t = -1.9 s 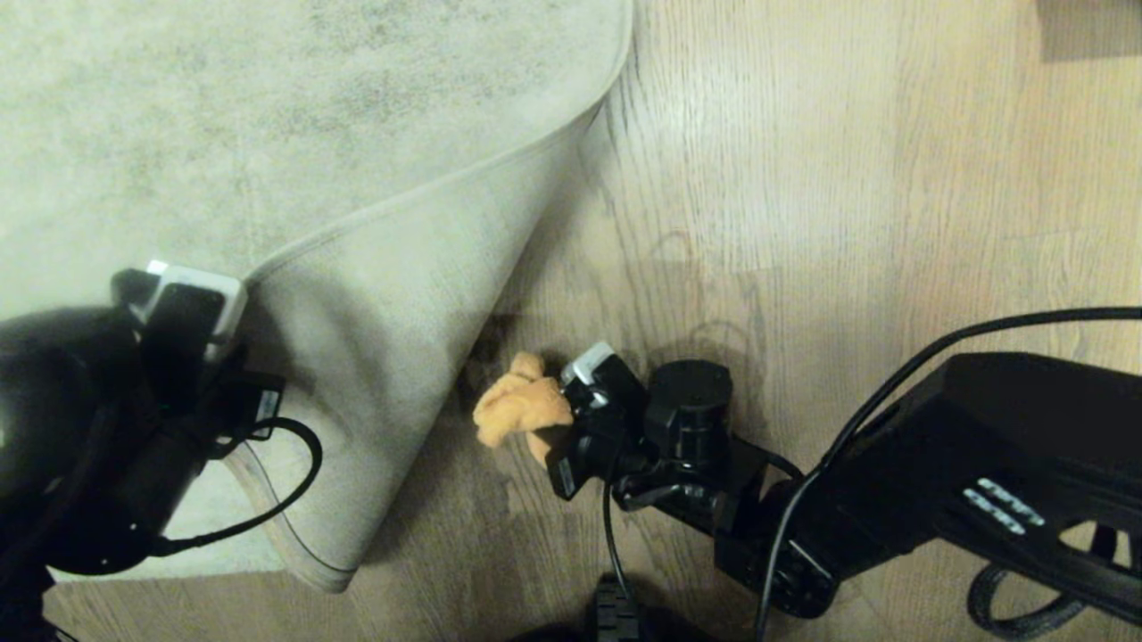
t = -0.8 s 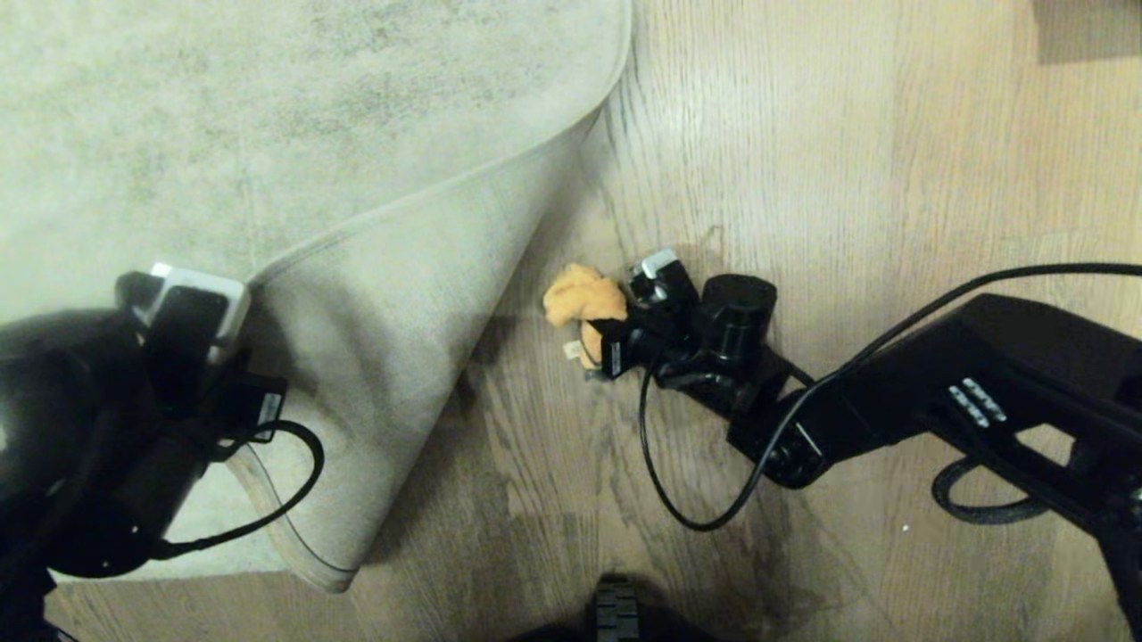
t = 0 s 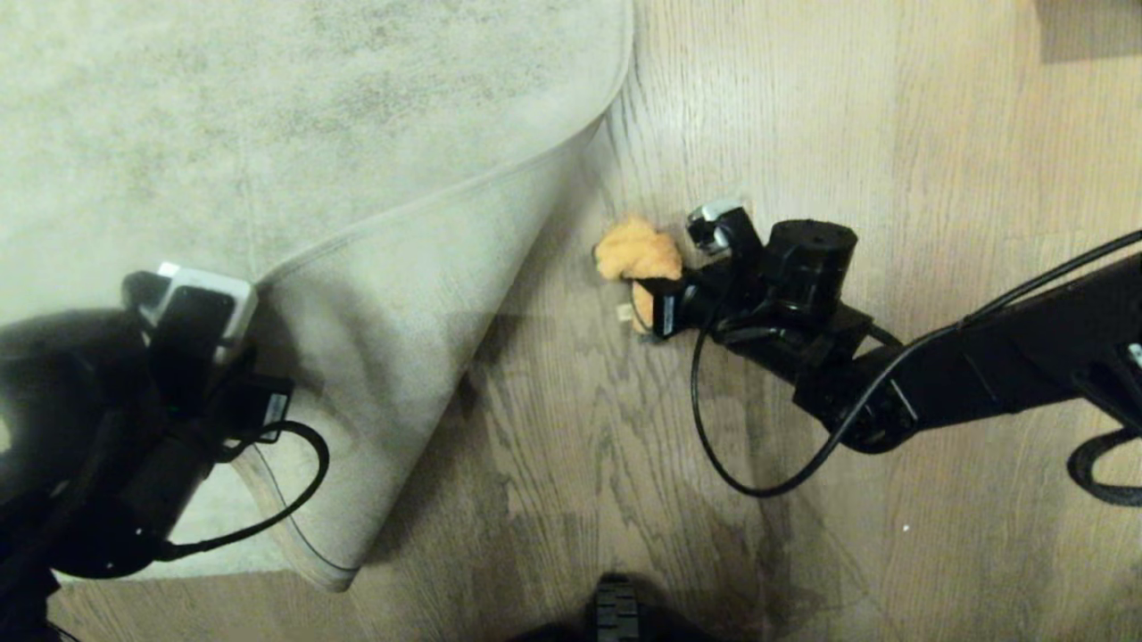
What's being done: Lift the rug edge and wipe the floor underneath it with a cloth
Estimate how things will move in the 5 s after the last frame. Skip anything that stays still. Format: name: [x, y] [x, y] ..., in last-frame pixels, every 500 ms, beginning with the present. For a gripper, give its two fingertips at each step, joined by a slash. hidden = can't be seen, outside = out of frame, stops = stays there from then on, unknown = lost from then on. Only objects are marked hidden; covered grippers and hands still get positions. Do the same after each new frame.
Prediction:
orange cloth: [639, 268] [573, 376] [544, 418] [570, 360] [582, 349] [582, 378] [553, 427] [521, 453] [570, 373] [618, 292] [614, 313]
robot's right gripper: [638, 265]/[649, 260] [561, 397]/[572, 388] [517, 440]/[527, 430] [548, 367]/[557, 360] [626, 280]/[636, 276] [624, 279]/[635, 273] [551, 457]/[562, 444] [489, 468]/[500, 457] [527, 380]/[537, 373] [616, 283]/[627, 279] [635, 275]/[647, 269]

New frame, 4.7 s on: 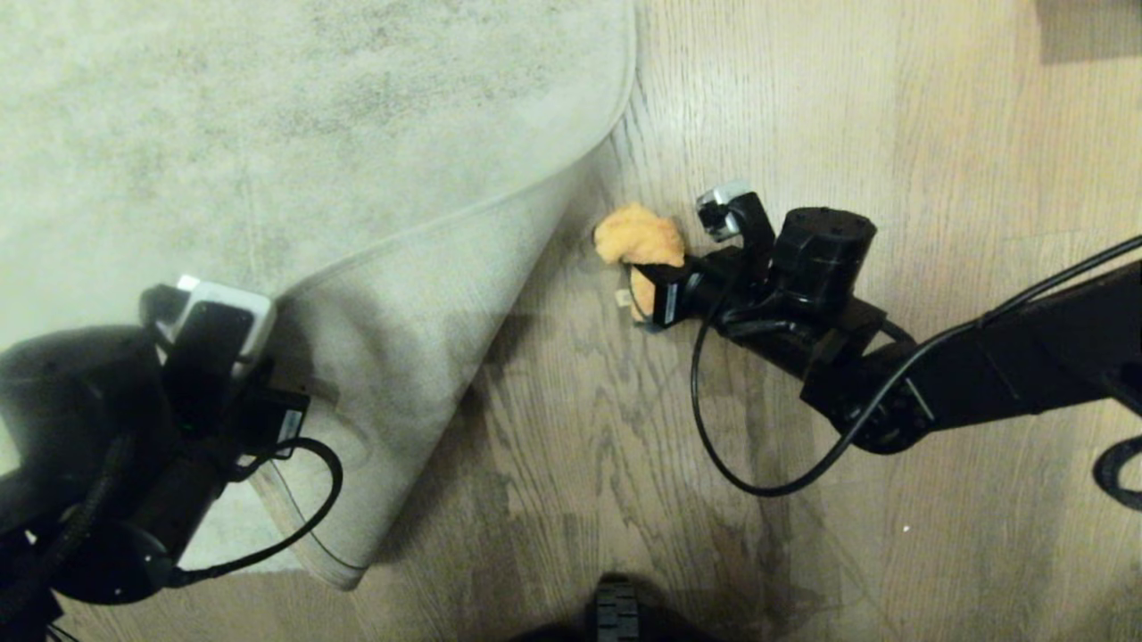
orange cloth: [641, 255] [590, 364] [540, 474] [529, 429] [557, 350] [635, 256] [759, 181] [921, 187] [1021, 267] [1064, 394] [1084, 481]
robot's left gripper: [267, 363]/[277, 365] [266, 361]/[276, 363] [264, 361]/[274, 363] [273, 370]/[283, 373] [281, 367]/[291, 369] [281, 366]/[291, 368] [298, 366]/[308, 369] [307, 367]/[316, 370] stops
robot's right gripper: [638, 252]/[649, 248] [606, 360]/[618, 350] [547, 487]/[556, 473] [499, 447]/[508, 437] [557, 348]/[567, 341] [638, 249]/[648, 244] [744, 171]/[756, 167] [941, 169]/[956, 166] [1018, 234]/[1035, 231] [1047, 376]/[1064, 370] [1121, 511]/[1140, 506]

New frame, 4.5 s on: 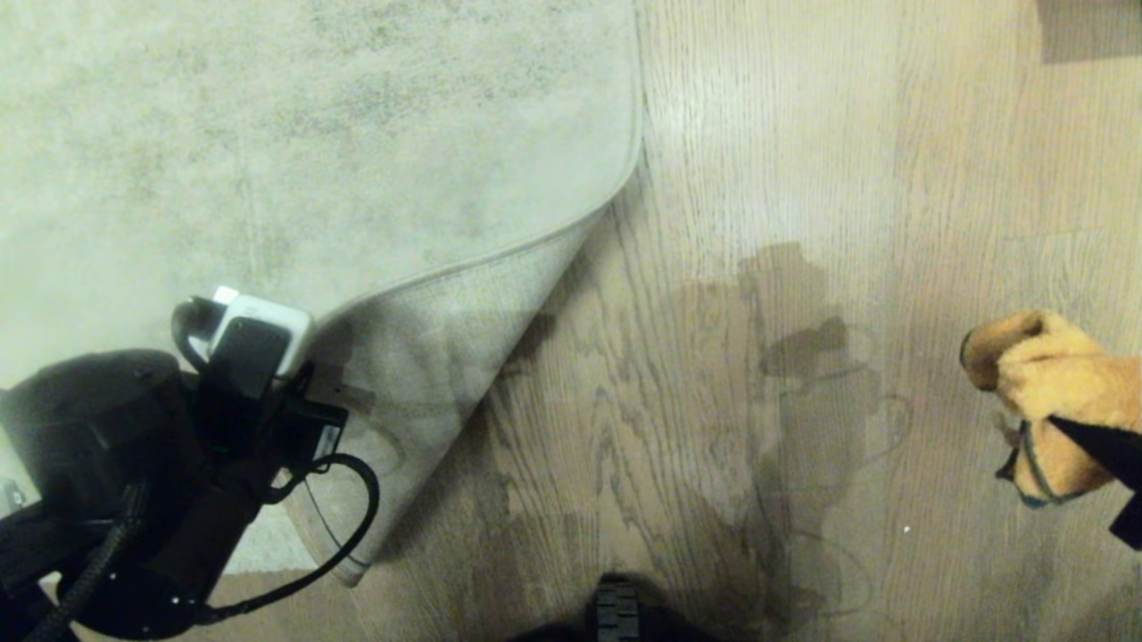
orange cloth: [1067, 403] [1086, 486] [1104, 569] [1114, 613] [1118, 609] [1125, 598] stops
robot's left gripper: [309, 365]/[319, 368] [310, 365]/[320, 368] [310, 364]/[320, 367] [315, 362]/[324, 365] [315, 363]/[325, 366] [316, 362]/[326, 364] [319, 352]/[329, 355] [328, 355]/[338, 358] [348, 363]/[358, 366] [333, 375]/[344, 377] [294, 369]/[363, 386]
robot's right gripper: [1051, 386]/[1067, 381] [1127, 520]/outside outside outside outside outside stops

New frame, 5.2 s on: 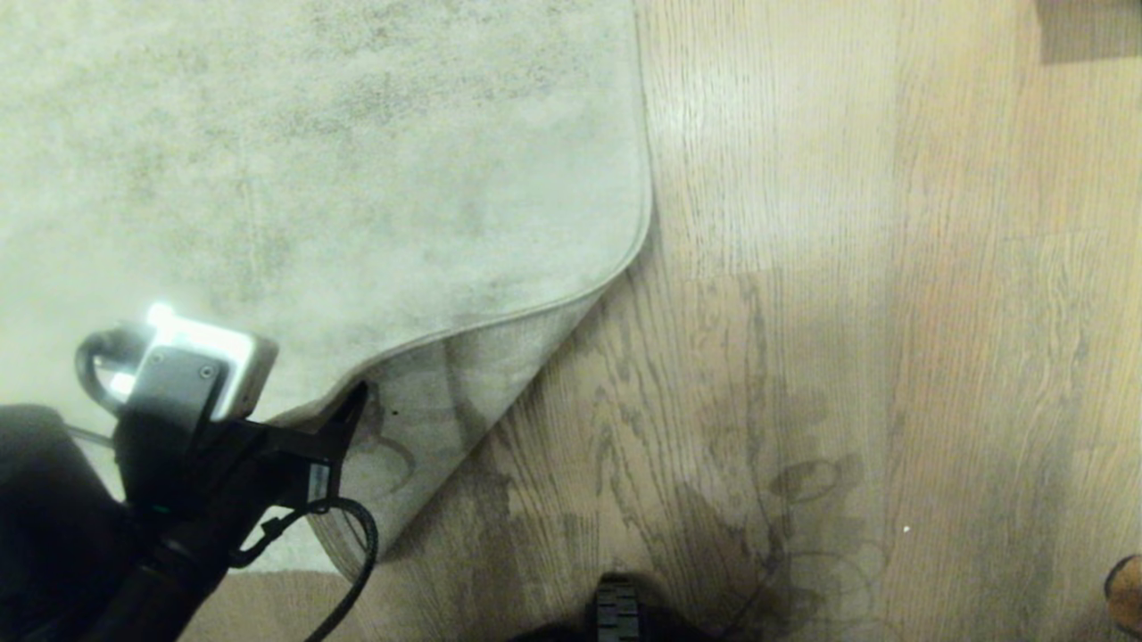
light gray rug: [293, 255] [301, 260] [309, 267] [318, 276] [326, 284] stops
robot's left gripper: [284, 365]/[374, 388] [263, 343]/[382, 365] [270, 350]/[397, 372] [339, 411]/[444, 443] [448, 476]/[458, 481] [505, 522]/[508, 523] [560, 535]/[562, 536] [547, 577]/[549, 578] [557, 557]/[558, 558] [596, 513]/[597, 515] [601, 511]/[602, 512]

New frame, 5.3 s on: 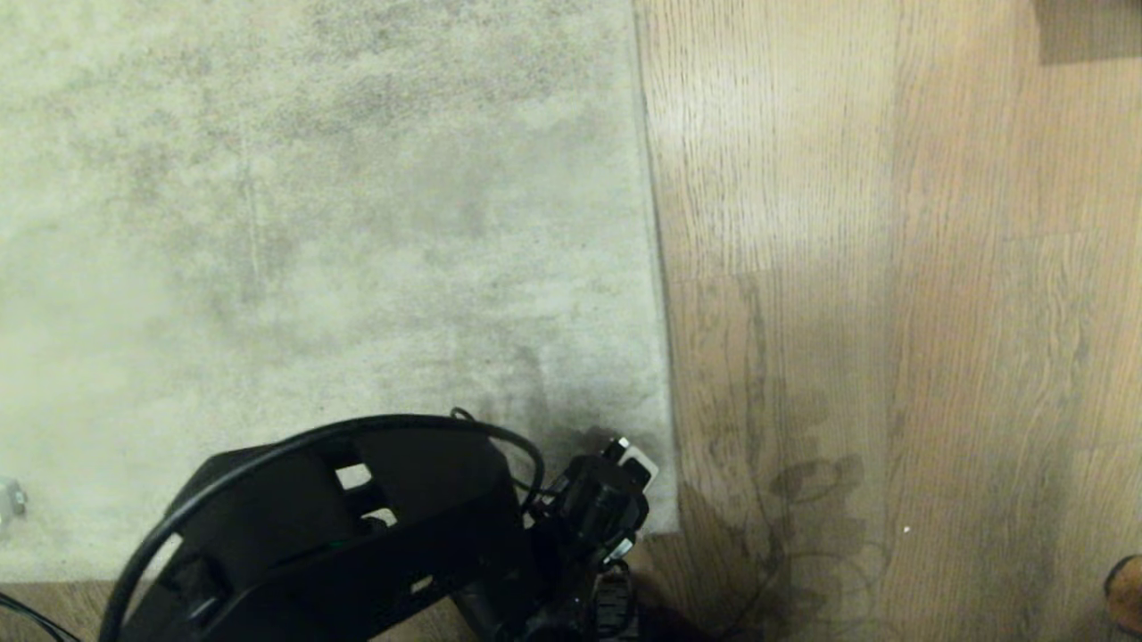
robot's left gripper: [606, 497]/[608, 498] [609, 463]/[611, 464] [559, 437]/[561, 439] [470, 438]/[473, 439] [326, 459]/[329, 460] [226, 524]/[229, 525] outside outside outside outside outside

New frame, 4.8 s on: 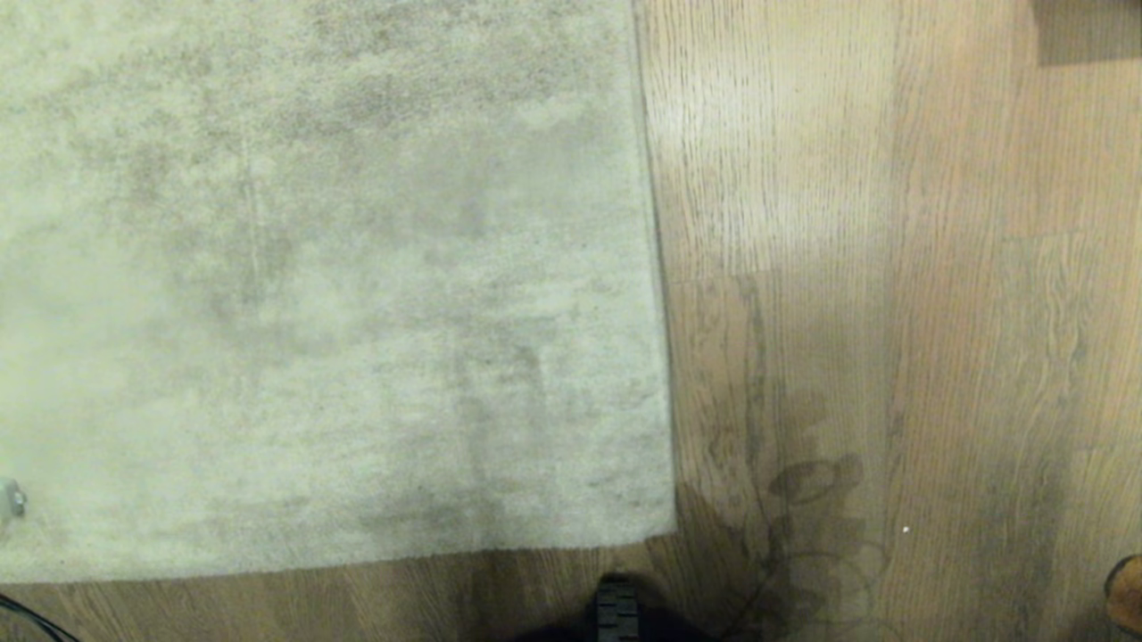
light gray rug: [326, 284] [326, 284] [326, 284] [326, 284] [326, 284] [326, 284] [326, 284] [326, 284] [307, 285] [279, 286] [239, 287]

